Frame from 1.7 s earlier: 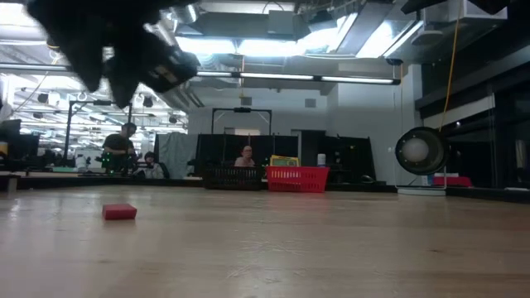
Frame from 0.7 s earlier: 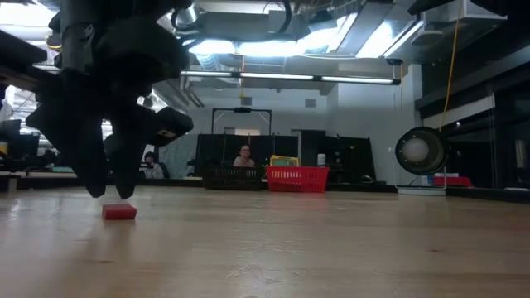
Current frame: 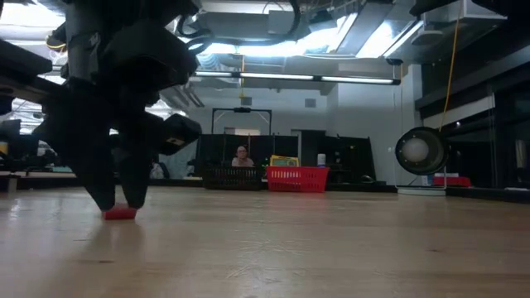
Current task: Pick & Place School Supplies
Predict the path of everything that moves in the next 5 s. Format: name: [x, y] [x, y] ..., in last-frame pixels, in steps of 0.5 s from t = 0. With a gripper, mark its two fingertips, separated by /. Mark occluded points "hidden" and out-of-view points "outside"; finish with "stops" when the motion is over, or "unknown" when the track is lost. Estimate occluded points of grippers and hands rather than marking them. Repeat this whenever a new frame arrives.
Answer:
red eraser: [119, 212] [117, 211] [116, 210] [116, 210] [118, 210] [124, 209] [134, 204] [142, 201] [155, 196] [219, 136] [244, 135]
robot's left gripper: [130, 207]/[105, 206] [136, 207]/[113, 205] [112, 178]/[82, 173] [112, 197]/[78, 193] [119, 200]/[87, 198] [131, 200]/[104, 198] [136, 204]/[112, 203] [141, 216]/[119, 217] [146, 213]/[144, 213] [272, 90]/[273, 89] [245, 138]/[245, 138]

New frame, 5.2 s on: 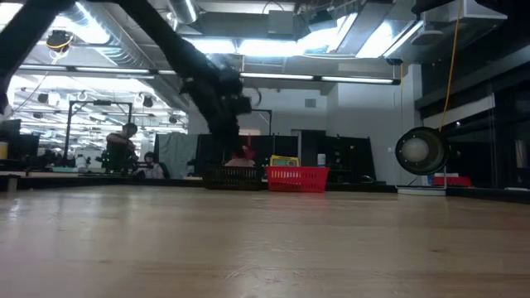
red eraser: [240, 153] [239, 165] hidden hidden hidden hidden hidden hidden hidden hidden hidden
robot's left gripper: [244, 156]/[244, 156] [239, 168]/[239, 168] [246, 155]/[246, 154] [222, 96]/[224, 90] [192, 63]/[193, 54] [164, 69]/[159, 61] [147, 83]/[141, 77] [141, 86]/[136, 80] [140, 96]/[134, 92] stops
robot's right gripper: outside/[413, 8] outside/[412, 10] outside/[412, 11] outside outside outside outside outside outside outside [326, 45]/[325, 60]

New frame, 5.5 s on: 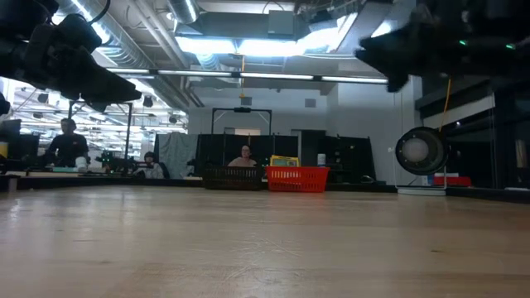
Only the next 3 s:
robot's right gripper: [356, 39]/[352, 50] [402, 55]/[396, 64] [424, 64]/[415, 72] [443, 48]/[428, 61] stops

